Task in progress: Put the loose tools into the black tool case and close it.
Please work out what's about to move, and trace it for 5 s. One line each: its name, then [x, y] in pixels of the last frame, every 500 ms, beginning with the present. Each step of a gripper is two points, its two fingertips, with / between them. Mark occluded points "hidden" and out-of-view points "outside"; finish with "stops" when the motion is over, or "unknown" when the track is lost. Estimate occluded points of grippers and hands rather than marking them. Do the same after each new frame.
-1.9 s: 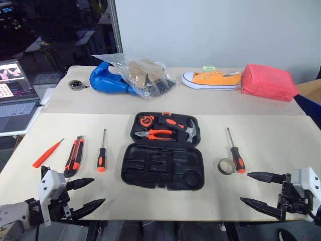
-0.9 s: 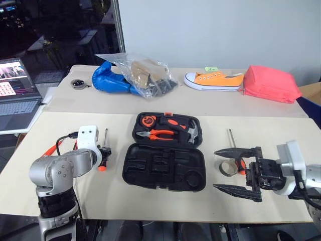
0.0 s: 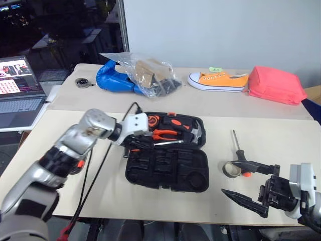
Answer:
black and orange screwdriver: [151, 146] [155, 151] [157, 146] [157, 146] [157, 148] [157, 148] [157, 148] [155, 147] [154, 147] [153, 147] [151, 149]
black and orange screwdriver: [242, 157] [243, 158] [241, 157] [242, 157] [241, 158] [242, 157] [239, 157] [217, 156] [196, 155] [184, 155] [180, 160]
left gripper: [152, 143]/[153, 147] [155, 148]/[156, 153] [156, 141]/[157, 145] [159, 135]/[160, 137] [157, 142]/[159, 146] [163, 129]/[168, 140] [169, 133]/[178, 158] [156, 137]/[165, 162] [143, 142]/[152, 165] [134, 145]/[143, 168] [135, 145]/[143, 168]
right gripper: [230, 162]/[221, 189] [233, 161]/[222, 188] [235, 163]/[223, 189] [231, 160]/[220, 186] [234, 158]/[221, 182] [247, 154]/[231, 166] [238, 157]/[232, 159] [216, 155]/[212, 158] [194, 152]/[192, 157] [181, 152]/[180, 158] [181, 154]/[182, 167]

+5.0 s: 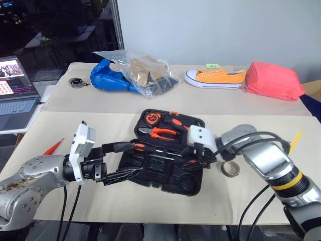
black and orange screwdriver: [180, 160] [180, 160] [179, 160] [179, 160] [175, 161] stops
left gripper: [135, 145]/[143, 168] [132, 147]/[141, 169] [131, 149]/[139, 171] [131, 150]/[139, 172] [131, 150]/[139, 172] [131, 149]/[139, 171] [128, 153]/[137, 174] [121, 153]/[132, 172] [89, 151]/[104, 157] [63, 152]/[81, 149] [55, 152]/[74, 151]
right gripper: [181, 154]/[182, 167] [183, 154]/[177, 164] [185, 156]/[177, 163] [183, 156]/[178, 162] [179, 157]/[176, 164] [183, 155]/[181, 165] [174, 154]/[171, 160] [170, 157]/[169, 161] [179, 149]/[176, 166] [187, 143]/[182, 170] [187, 144]/[183, 170]

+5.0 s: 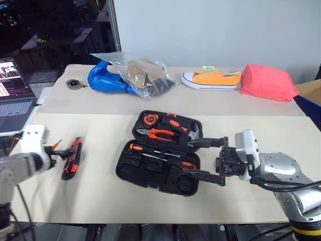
orange tester screwdriver: [46, 155] [49, 152] [100, 138] [136, 149] [144, 158] [143, 158] [142, 158] [142, 159] [143, 160] [144, 160] [146, 161]
orange and black utility knife: [73, 158] [76, 156] [80, 154] [78, 155] [76, 157] [76, 157] [76, 157] [77, 158] stops
roll of tape: [227, 168] [232, 170] [233, 171] [230, 169] [228, 168] [228, 168] [228, 168] [228, 168] [228, 168] [229, 168] [232, 170]
left gripper: [55, 152]/[74, 151] [39, 154]/[53, 158] [94, 137]/[99, 142] [130, 148]/[130, 153] [138, 156]/[137, 161] [139, 151]/[138, 159] [142, 143]/[140, 155] [143, 140]/[142, 151] [145, 150]/[144, 156] [137, 152]/[139, 155] [90, 137]/[107, 138]
right gripper: [187, 144]/[183, 170] [187, 142]/[182, 170] [194, 147]/[188, 175] [208, 154]/[201, 181] [215, 159]/[207, 186] [215, 159]/[207, 186] [216, 159]/[207, 186] [215, 157]/[207, 183] [213, 156]/[205, 182] [211, 155]/[203, 181] [204, 153]/[197, 179]

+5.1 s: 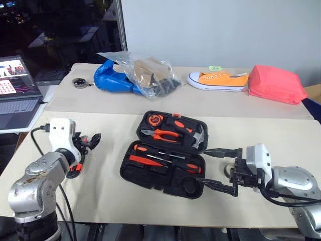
orange and black utility knife: [78, 157] [80, 154] [94, 141] [143, 167] [150, 176] stops
left gripper: [80, 135]/[100, 134] [76, 158]/[89, 157] [90, 144]/[100, 146] [133, 164]/[133, 172] [137, 171]/[138, 180] [139, 162]/[139, 180] [140, 159]/[141, 162] [141, 165]/[141, 168] [154, 164]/[154, 167] [149, 155]/[153, 170] [152, 157]/[160, 187]
right gripper: [203, 152]/[196, 179] [198, 151]/[193, 178] [198, 154]/[192, 180] [216, 165]/[209, 192] [221, 169]/[212, 196] [222, 167]/[213, 194] [218, 162]/[209, 189] [217, 162]/[210, 190] [227, 158]/[215, 181] [232, 163]/[222, 178] [226, 166]/[221, 175]

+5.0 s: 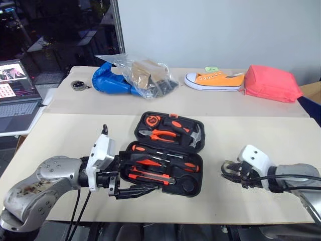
black and orange screwdriver: [151, 151] [151, 151] [150, 152] [150, 152] [147, 152] [150, 151] [154, 151] [152, 151] [152, 152] [151, 151] [150, 141]
black and orange screwdriver: [176, 163] [176, 163] [175, 163] [175, 163] [172, 164] [175, 164] [179, 164] [177, 163] [178, 164] [177, 163] [175, 151]
orange tester screwdriver: [144, 161] [144, 161] [143, 161] [143, 161] [140, 161] [143, 161] [147, 161] [145, 161] [145, 162] [144, 161] [143, 151]
orange and black utility knife: [150, 176] [150, 176] [149, 176] [149, 176] [145, 177] [149, 176] [154, 176] [151, 177] [151, 178] [151, 176] [151, 165]
roll of tape: [229, 169] [227, 166] [200, 169] [191, 181] [183, 185] [186, 185] [191, 185] [189, 186] [190, 187] [189, 184] [188, 170]
black tool case: [164, 154] [164, 154] [162, 154] [162, 154] [160, 155] [163, 155] [167, 155] [165, 154] [164, 155] [164, 153] [163, 138]
left gripper: [152, 157]/[160, 187] [152, 156]/[161, 186] [146, 160]/[153, 190] [130, 170]/[134, 201] [128, 169]/[133, 200] [129, 164]/[135, 192] [130, 159]/[138, 184] [128, 124]/[141, 133] [141, 119]/[141, 123] [140, 120]/[140, 123] [136, 110]/[137, 113]
right gripper: [226, 166]/[221, 175] [224, 169]/[222, 172] [200, 174]/[198, 177] [193, 184]/[191, 189] [186, 189]/[183, 195] [191, 182]/[192, 190] [197, 173]/[205, 182] [199, 142]/[197, 148] [206, 137]/[206, 140] [204, 131]/[204, 134] [202, 118]/[202, 121]

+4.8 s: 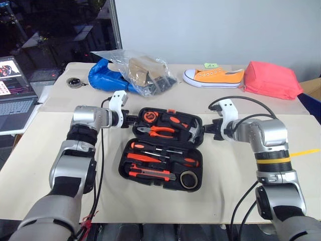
black and orange screwdriver: [150, 148] [150, 130] hidden hidden hidden hidden hidden hidden hidden hidden hidden
black and orange screwdriver: [176, 159] [174, 139] hidden hidden hidden hidden hidden hidden hidden hidden hidden
orange tester screwdriver: [143, 158] [143, 139] hidden hidden hidden hidden hidden hidden hidden hidden hidden
orange and black utility knife: [151, 174] [151, 152] [147, 167] [144, 175] hidden hidden hidden hidden hidden hidden hidden
roll of tape: [189, 180] [186, 156] [182, 174] [180, 185] hidden hidden hidden hidden hidden hidden hidden
black tool case: [163, 150] [163, 120] [159, 147] [155, 164] [153, 165] [148, 147] [144, 135] [144, 135] stops
left gripper: [139, 118]/[139, 122] [132, 97]/[133, 101] [114, 120]/[118, 126] [103, 144]/[107, 157] [107, 163]/[108, 187] [117, 159]/[121, 181] [125, 150]/[131, 167] [129, 147]/[134, 162] [133, 147]/[138, 161] [136, 147]/[140, 160] [136, 147]/[140, 160]
right gripper: [203, 128]/[203, 131] [202, 104]/[202, 107] [202, 144]/[202, 149] [204, 180]/[203, 185] [193, 197]/[192, 200] [179, 162]/[179, 165] [173, 142]/[168, 152] [164, 146]/[153, 161] [160, 146]/[151, 159] [158, 146]/[152, 158] [156, 147]/[153, 157]

